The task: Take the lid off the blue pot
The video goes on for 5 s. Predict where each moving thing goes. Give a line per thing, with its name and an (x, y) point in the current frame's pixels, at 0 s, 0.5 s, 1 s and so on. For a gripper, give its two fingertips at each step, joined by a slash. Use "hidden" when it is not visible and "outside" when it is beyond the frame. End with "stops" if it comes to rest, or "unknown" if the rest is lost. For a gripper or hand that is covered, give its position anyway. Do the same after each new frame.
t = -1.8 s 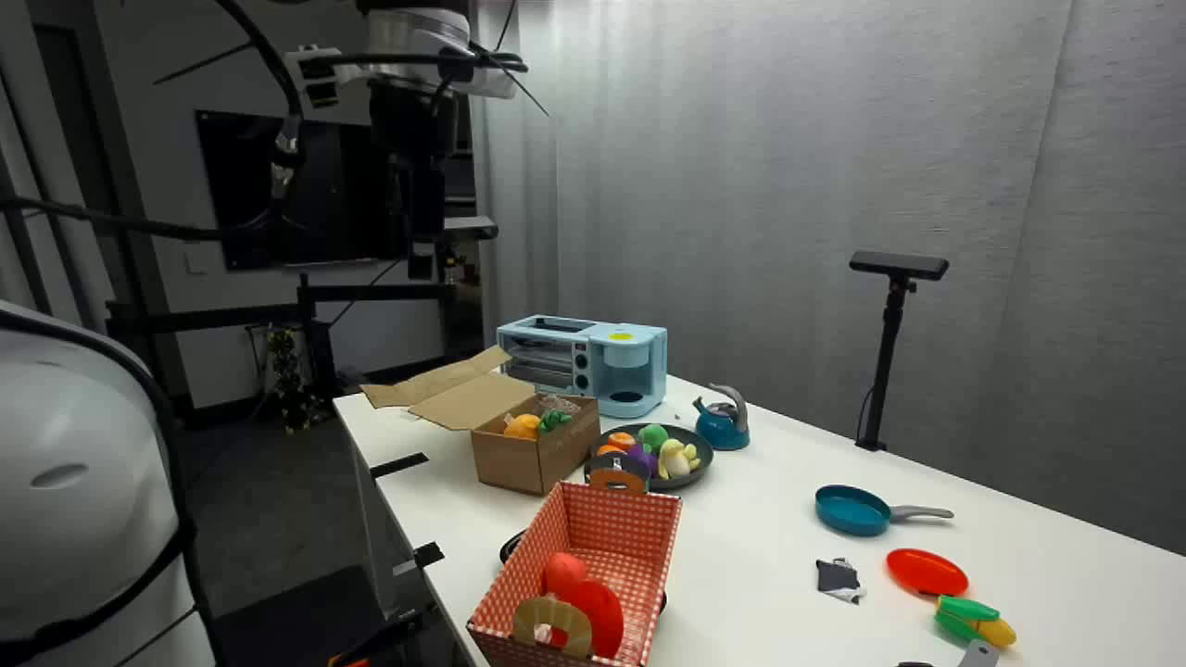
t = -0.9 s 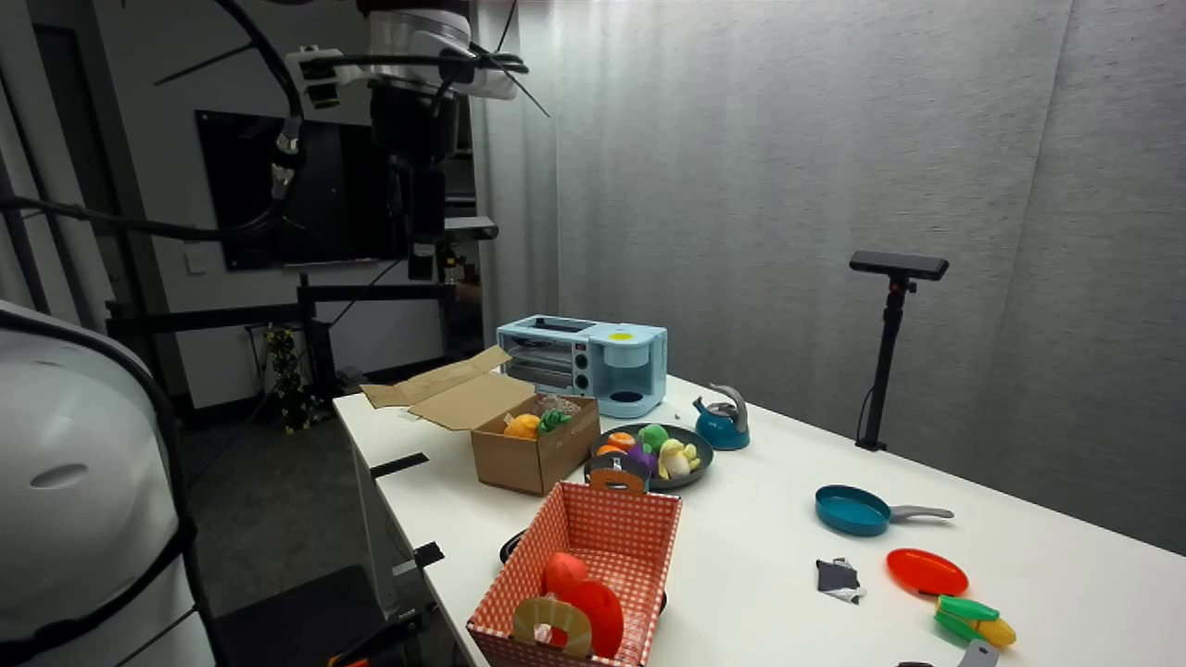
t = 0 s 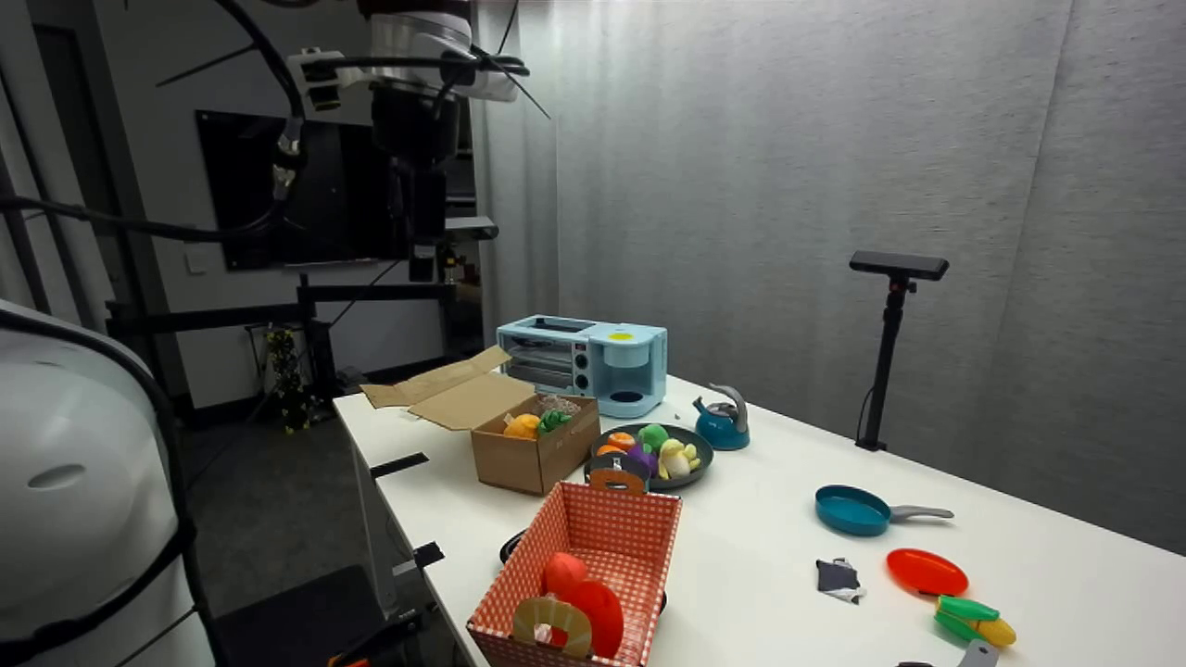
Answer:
gripper: (423, 279)/(408, 260) (426, 284)/(412, 264) (455, 318)/(441, 301) (501, 378)/(479, 364) (552, 435)/(516, 421) (596, 465)/(550, 452) (596, 453)/(548, 445) (626, 427)/(573, 430) (641, 437)/(587, 438) stops

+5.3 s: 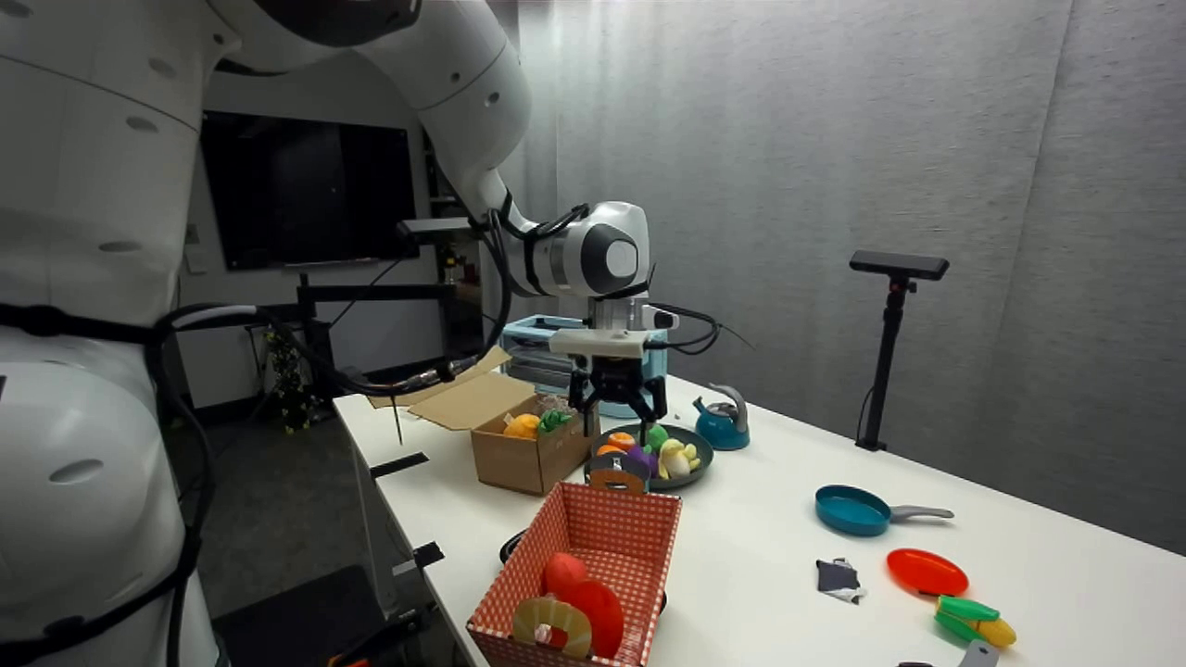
gripper: (642, 443)/(591, 436) (639, 468)/(587, 459) (641, 463)/(590, 456) (649, 467)/(600, 461) (654, 472)/(605, 464) (650, 470)/(606, 464) (650, 469)/(613, 464) (649, 468)/(612, 463) (636, 442)/(601, 439) (632, 422)/(590, 419) (635, 435)/(588, 431)

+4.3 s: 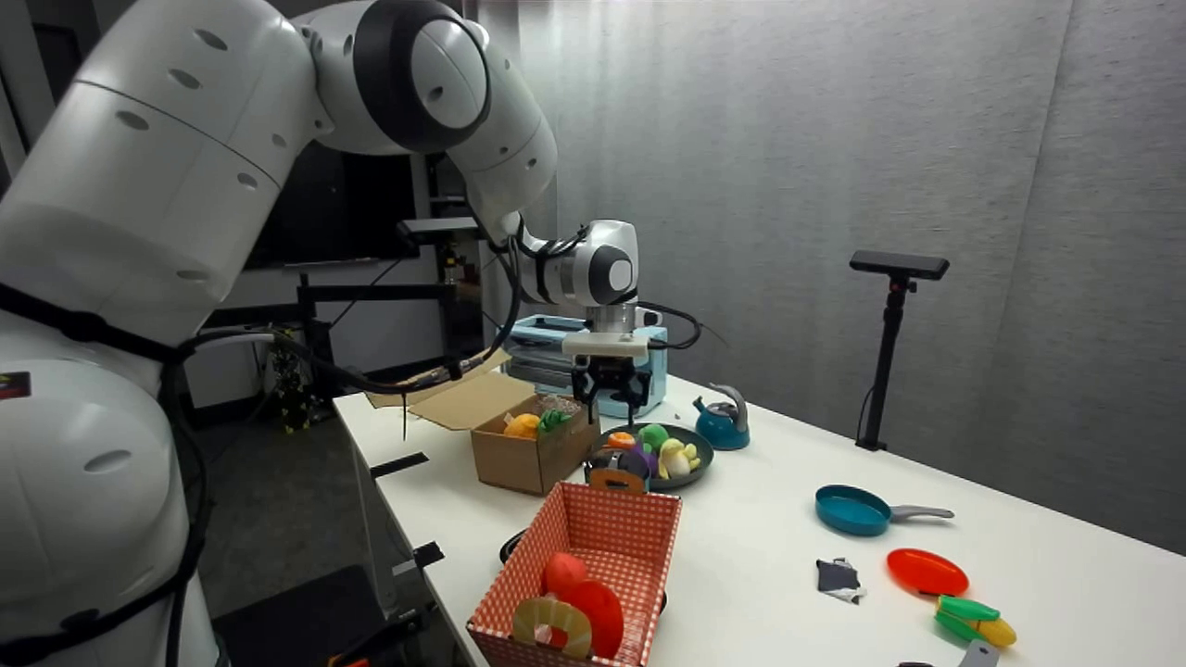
grey round pot lid: (615, 467) (615, 467) (615, 467) (627, 461) (640, 454) (655, 455) (681, 490) (706, 524) (721, 546) stops
gripper: (629, 425)/(594, 422) (635, 427)/(588, 423) (634, 452)/(594, 447) (624, 461)/(611, 459) (633, 454)/(626, 452) (660, 434)/(653, 433) (712, 420)/(704, 420) (734, 448)/(726, 447) (741, 461)/(708, 456) (745, 463)/(693, 454) (731, 466)/(680, 455)

